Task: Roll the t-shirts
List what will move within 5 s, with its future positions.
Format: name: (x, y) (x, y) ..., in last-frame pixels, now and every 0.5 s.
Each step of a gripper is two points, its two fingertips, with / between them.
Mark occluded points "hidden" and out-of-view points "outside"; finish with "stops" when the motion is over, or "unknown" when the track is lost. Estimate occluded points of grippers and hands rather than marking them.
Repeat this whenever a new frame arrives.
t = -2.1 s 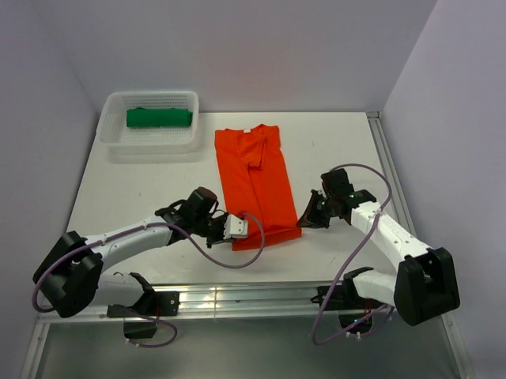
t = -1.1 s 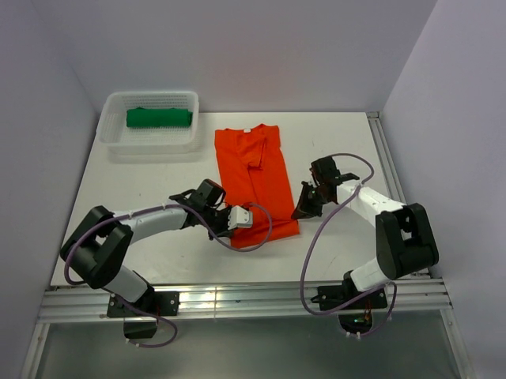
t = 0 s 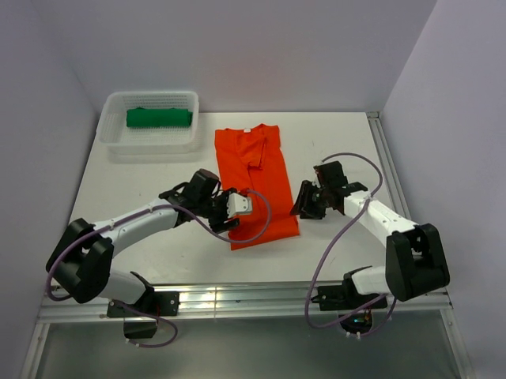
robot's left gripper: (234, 210)/(235, 228) (235, 216)/(236, 232) (233, 221)/(234, 232) (234, 224)/(234, 226) (235, 220)/(236, 223) (235, 220)/(235, 225) (238, 219)/(239, 224) (237, 235)/(237, 244) (243, 236)/(243, 239) (244, 238)/(244, 241) (240, 241)/(240, 242)
robot's right gripper: (291, 213)/(300, 216) (290, 214)/(299, 217) (288, 216)/(294, 218) (290, 218)/(290, 218) (292, 211)/(292, 211) (296, 217)/(296, 217) (296, 218)/(301, 219) (296, 225)/(303, 227) (287, 222)/(287, 222) (295, 235)/(295, 235) (282, 227)/(282, 227)

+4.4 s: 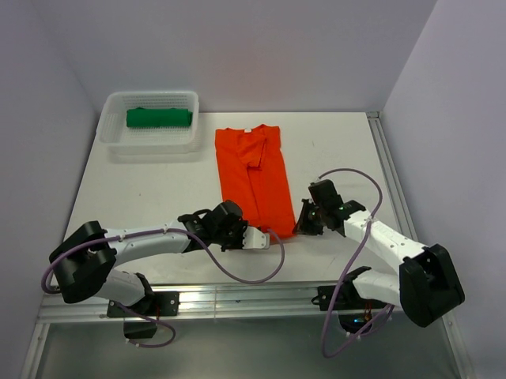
robot's left gripper: (244, 238)/(244, 241) (241, 242)/(241, 243) (240, 238)/(240, 239) (242, 246)/(242, 247) (247, 243)/(247, 244) (252, 242)/(252, 244) (253, 242)/(252, 244) (253, 242)/(252, 244) (247, 239)/(246, 246) (238, 234)/(237, 249) (233, 234)/(232, 249)
robot's right gripper: (294, 231)/(294, 231) (287, 228)/(287, 228) (251, 236)/(251, 236) (245, 240)/(245, 240) (250, 239)/(250, 239) (267, 234)/(267, 234) (290, 231)/(290, 231) (305, 226)/(305, 226) (305, 225)/(311, 227) (299, 233)/(306, 236) (298, 234)/(300, 235)

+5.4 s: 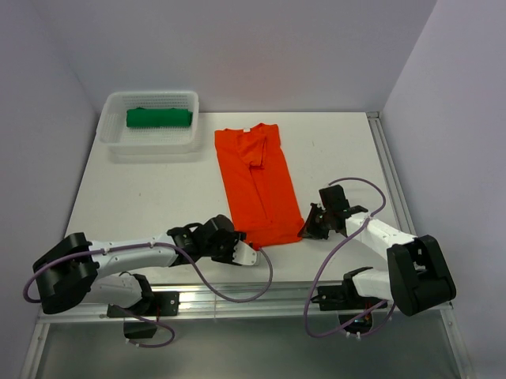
orange t-shirt: (258, 186) (258, 186) (258, 186) (256, 189) (255, 193) (255, 196) (254, 197) (254, 195) (254, 191) (254, 189) (255, 187)
robot's left gripper: (236, 238)/(234, 251) (243, 241)/(240, 254) (244, 243)/(242, 252) (244, 246)/(244, 247) (242, 256)/(242, 256) (242, 259)/(242, 259) (241, 251)/(241, 252) (235, 247)/(235, 247) (234, 236)/(234, 236) (233, 235)/(233, 235) (235, 228)/(235, 228)
robot's right gripper: (300, 235)/(300, 235) (299, 235)/(299, 235) (299, 236)/(299, 236) (299, 236)/(299, 236) (299, 239)/(299, 239) (297, 245)/(297, 245) (293, 245)/(293, 245) (289, 235)/(289, 235) (292, 229)/(292, 229) (290, 226)/(290, 226) (290, 218)/(297, 224)

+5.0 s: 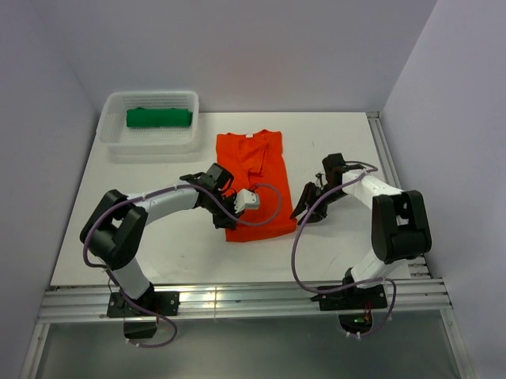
orange t-shirt: (255, 187) (255, 187) (251, 187) (245, 187) (240, 186) (240, 186) (240, 186) (240, 185) (240, 188) (241, 191) (243, 192)
robot's left gripper: (235, 228)/(235, 228) (234, 229)/(234, 230) (230, 229)/(230, 230) (213, 225)/(213, 225) (203, 222)/(203, 222) (201, 220)/(201, 220) (200, 219)/(200, 219) stops
robot's right gripper: (291, 217)/(298, 223) (296, 212)/(305, 217) (287, 211)/(305, 210) (271, 220)/(290, 212) (255, 236)/(274, 223) (250, 235)/(266, 221) (245, 239)/(258, 225) (249, 236)/(251, 234) (245, 240)/(245, 240) (246, 251)/(246, 251) (244, 250)/(244, 250)

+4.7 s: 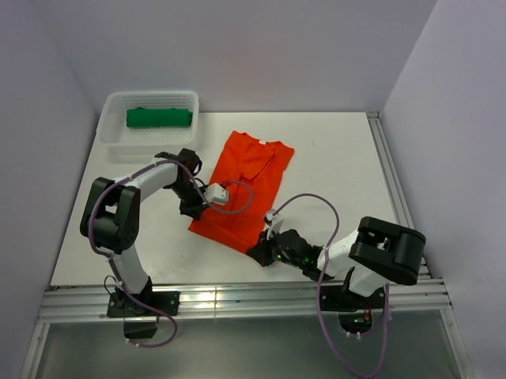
orange t-shirt: (242, 192) (244, 192) (246, 192) (247, 192) (247, 193) (248, 193) (248, 193) (251, 190) stops
robot's left gripper: (199, 219)/(199, 219) (200, 215)/(200, 215) (201, 210)/(201, 210) (200, 205)/(201, 210) (197, 192)/(197, 201) (195, 190)/(196, 199) (207, 207)/(206, 214) (212, 214)/(212, 219) stops
robot's right gripper: (247, 251)/(247, 251) (244, 250)/(244, 250) (241, 251)/(241, 251) (239, 251)/(240, 252) (242, 252)/(246, 254) (247, 253)/(247, 253) (246, 251)/(247, 252) (254, 245)/(261, 248) (258, 242)/(267, 244) (271, 233)/(271, 233) (239, 238)/(239, 238)

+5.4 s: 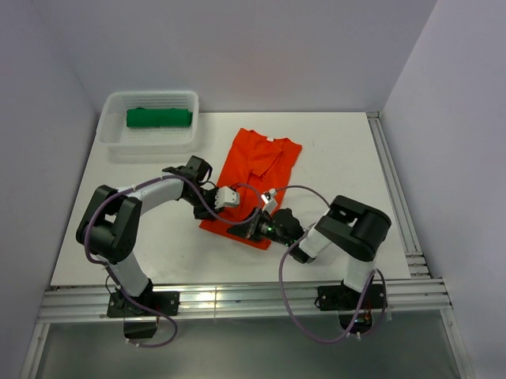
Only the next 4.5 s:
robot's left gripper: (215, 216)/(215, 220) (215, 215)/(215, 219) (215, 214)/(215, 218) (217, 202)/(216, 208) (200, 195)/(202, 204) (197, 214)/(198, 222) (212, 216)/(212, 223) (220, 215)/(220, 220) (224, 217)/(225, 221) (224, 216)/(225, 220)
robot's right gripper: (227, 229)/(227, 229) (235, 231)/(235, 231) (240, 220)/(242, 221) (258, 229)/(266, 228) (263, 252)/(276, 249) (261, 250)/(274, 250) (249, 253)/(262, 248) (241, 253)/(253, 243) (244, 252)/(256, 241) (241, 247)/(253, 235)

